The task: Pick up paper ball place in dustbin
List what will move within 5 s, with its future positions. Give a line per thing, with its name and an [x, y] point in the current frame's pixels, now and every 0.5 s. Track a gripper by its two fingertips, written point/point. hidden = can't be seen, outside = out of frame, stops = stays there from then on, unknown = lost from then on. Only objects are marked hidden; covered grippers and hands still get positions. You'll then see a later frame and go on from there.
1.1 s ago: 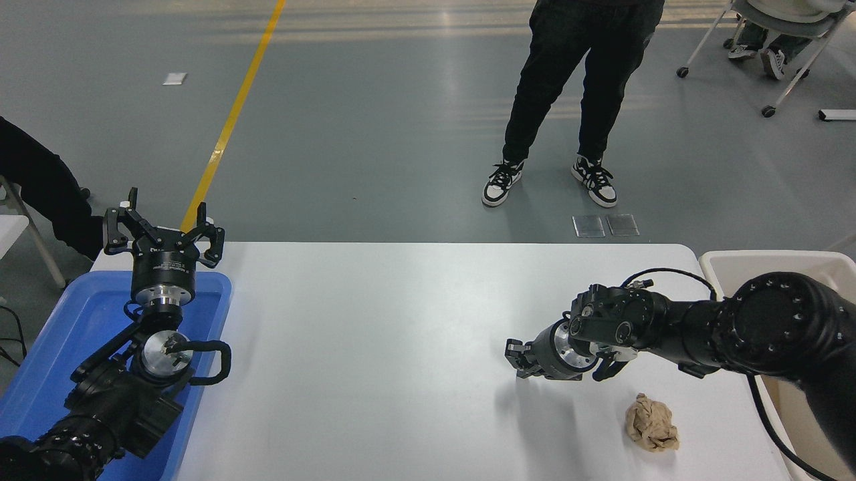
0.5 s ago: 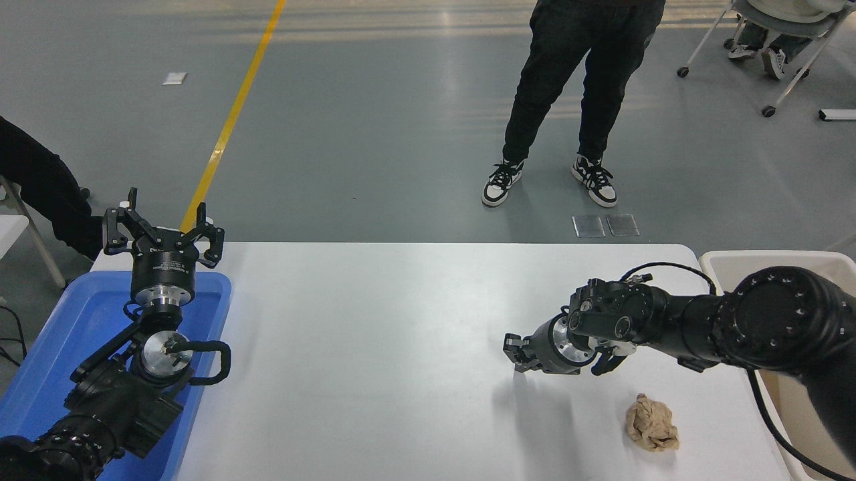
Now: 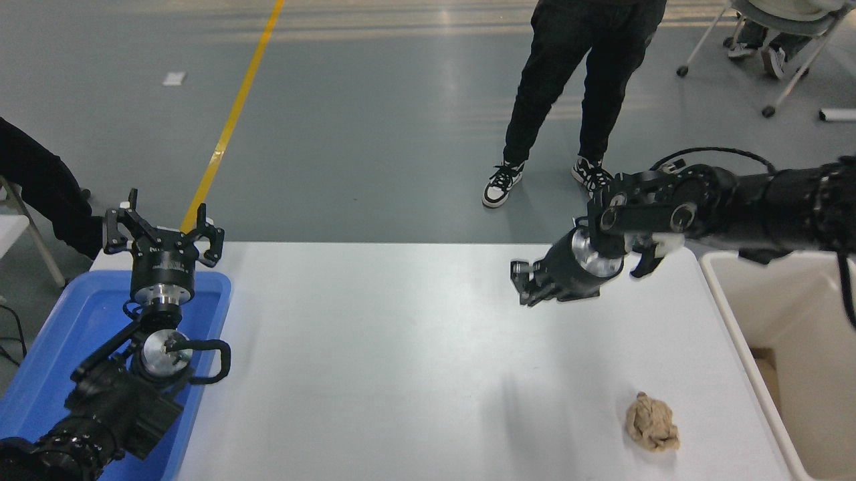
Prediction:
crumpled brown paper ball: [651, 424] [651, 424] [651, 424] [651, 424] [651, 424] [651, 424] [652, 425] [670, 408] [726, 348] [797, 268] [825, 242]
robot's right gripper: [506, 293]/[560, 305] [588, 247]/[656, 257] [664, 289]/[745, 290] [759, 326]/[849, 317] [704, 360]/[777, 358] [642, 399]/[700, 401] [628, 420]/[677, 421] [649, 414]/[649, 414] [716, 349]/[716, 349] [797, 247]/[797, 247] [825, 224]/[825, 224]

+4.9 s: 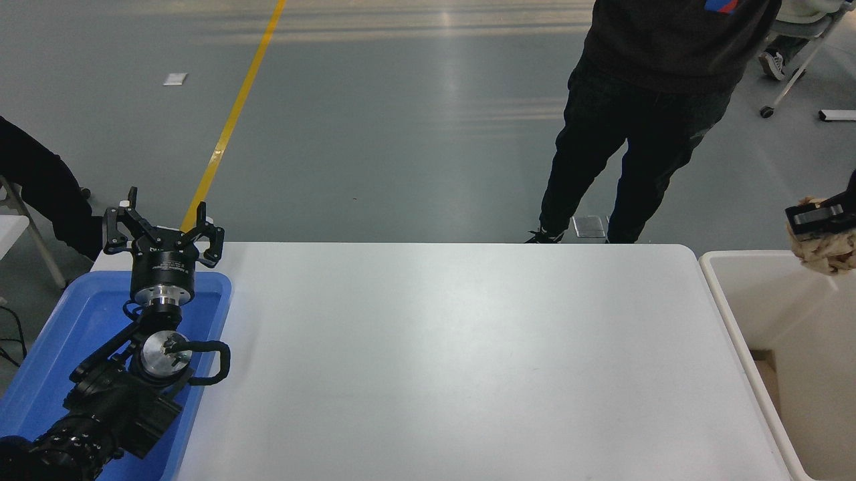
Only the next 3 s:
crumpled brown paper ball: [825, 242] hidden hidden [811, 395] [784, 399] hidden hidden
robot's right gripper: [819, 228]/[819, 228] outside outside [829, 379]/[829, 379] [789, 368]/[846, 406] [814, 325]/outside [698, 281]/[764, 296]

